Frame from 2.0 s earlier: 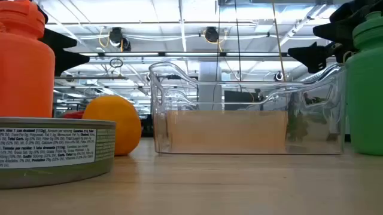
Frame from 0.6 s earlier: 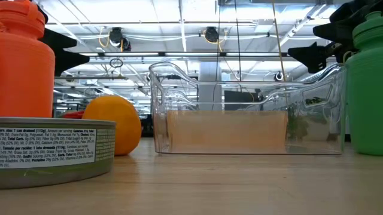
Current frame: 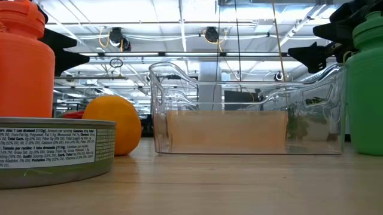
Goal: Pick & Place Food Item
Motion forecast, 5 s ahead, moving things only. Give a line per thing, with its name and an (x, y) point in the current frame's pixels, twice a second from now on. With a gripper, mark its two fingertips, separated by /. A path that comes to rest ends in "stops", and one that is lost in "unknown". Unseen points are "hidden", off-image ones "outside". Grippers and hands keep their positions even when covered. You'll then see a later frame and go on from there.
robot's right gripper: (310, 50)/(288, 67) (310, 50)/(288, 67) (309, 47)/(288, 64) (311, 6)/(289, 35) (294, 25)/(284, 54) outside (344, 13)/(319, 36) (371, 19)/(343, 45) outside/(369, 36) outside outside

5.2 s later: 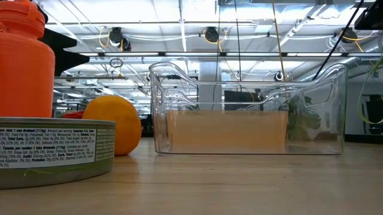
green bottle: hidden (370, 35) (266, 1) (234, 16) (229, 80) (239, 104) (237, 111) stops
robot's right gripper: outside outside/(361, 0) outside outside (231, 69)/(236, 71) (236, 90)/(242, 91) (237, 87)/(245, 87) (259, 53)/(268, 53) (271, 87)/(281, 86) (253, 48)/(256, 63) (255, 24)/(250, 45)

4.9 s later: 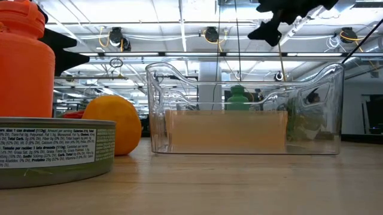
small plant in white pot: (303, 122) (303, 122) (303, 122) (300, 122) (295, 122) (291, 122) (289, 122) (287, 121) (282, 120) (276, 119) (281, 118)
robot's right gripper: (253, 15)/(247, 38) outside/(255, 15) (287, 81)/(297, 77) (290, 105)/(302, 101) (298, 111)/(301, 110) (289, 103)/(289, 103) (283, 95)/(286, 95) (275, 103)/(288, 100) (278, 111)/(285, 110) (276, 99)/(277, 99) (297, 103)/(297, 103)

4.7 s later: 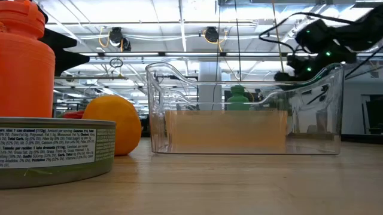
small plant in white pot: (276, 119) (285, 118) (284, 118) (291, 118) (296, 118) stops
robot's right gripper: (286, 97)/(286, 97) (297, 102)/(297, 102) (291, 99)/(300, 100) (289, 83)/(304, 81) (262, 37)/(265, 45) outside outside outside outside outside outside

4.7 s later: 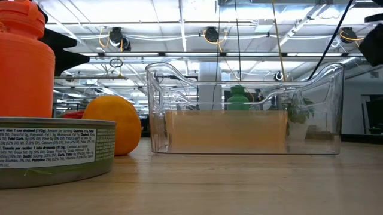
tuna can with green label: hidden hidden hidden hidden hidden (361, 133) (346, 140) (349, 136) (364, 123) (378, 119) (379, 119)
clear plastic bin: (245, 112) (245, 112) (245, 112) (245, 112) (245, 112) (241, 112) (239, 112) (238, 112) (232, 112) stops
orange fruit: (111, 125) (111, 125) (111, 125) (111, 125) (111, 125) (111, 125) (111, 125) (111, 125) (97, 125) (94, 125) (94, 125)
robot's right gripper: outside outside outside outside outside outside outside outside/(364, 132) outside outside outside

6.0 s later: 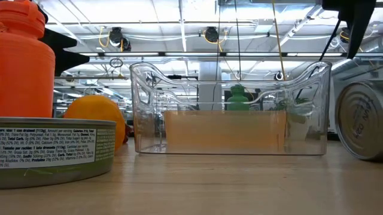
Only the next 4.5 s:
tuna can with green label: (368, 120) (366, 121) (382, 121) (321, 70) (259, 59) (227, 100) (227, 121) hidden hidden hidden
robot's right gripper: outside/(351, 57) outside/(349, 98) outside/(366, 108) (351, 42)/(334, 51) (240, 54)/(244, 58) (214, 97)/(219, 101) (213, 107)/(219, 111) (219, 107)/(227, 107) (224, 107)/(232, 105) (258, 47)/(258, 55)

